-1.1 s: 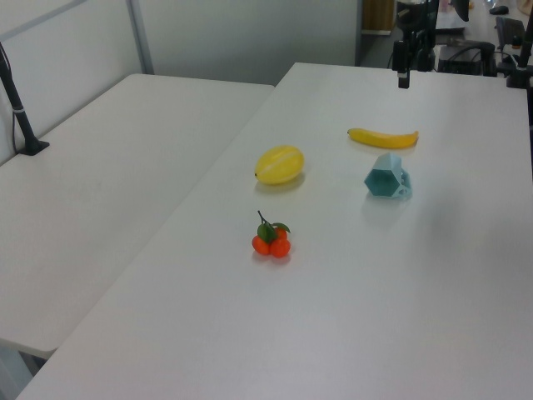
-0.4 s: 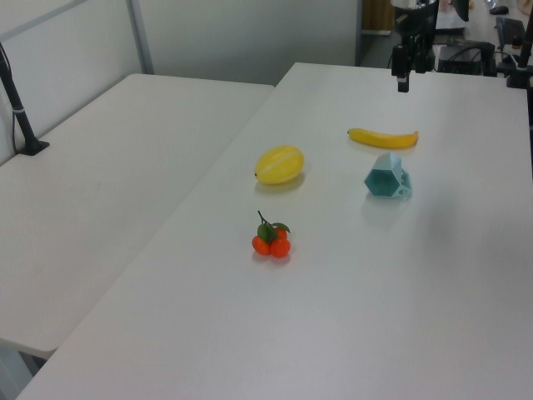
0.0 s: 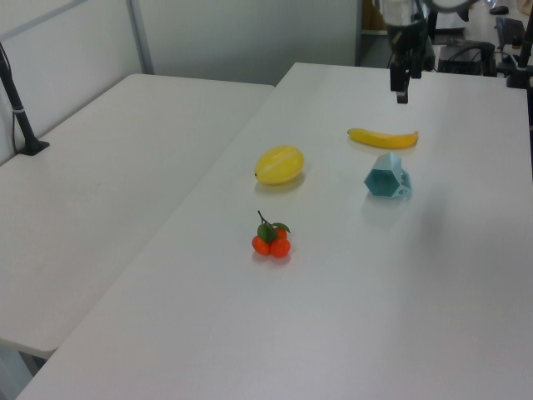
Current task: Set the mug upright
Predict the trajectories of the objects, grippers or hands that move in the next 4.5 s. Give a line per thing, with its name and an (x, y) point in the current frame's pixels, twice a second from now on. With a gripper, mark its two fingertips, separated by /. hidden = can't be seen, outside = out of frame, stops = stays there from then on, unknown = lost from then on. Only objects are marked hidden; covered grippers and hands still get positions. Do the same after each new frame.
teal faceted mug: (387, 176) (387, 176) (387, 176) (390, 171) (393, 166) (385, 155) (371, 148) (356, 149) (349, 158) (352, 168)
black two-finger gripper: (402, 102)/(396, 90) (394, 139)/(387, 133) (376, 172)/(372, 163) (380, 170)/(377, 162) (380, 159)/(378, 154) (378, 142)/(378, 138) (369, 132)/(371, 129) (357, 132)/(361, 128) (352, 141)/(357, 136) (346, 146)/(366, 133)

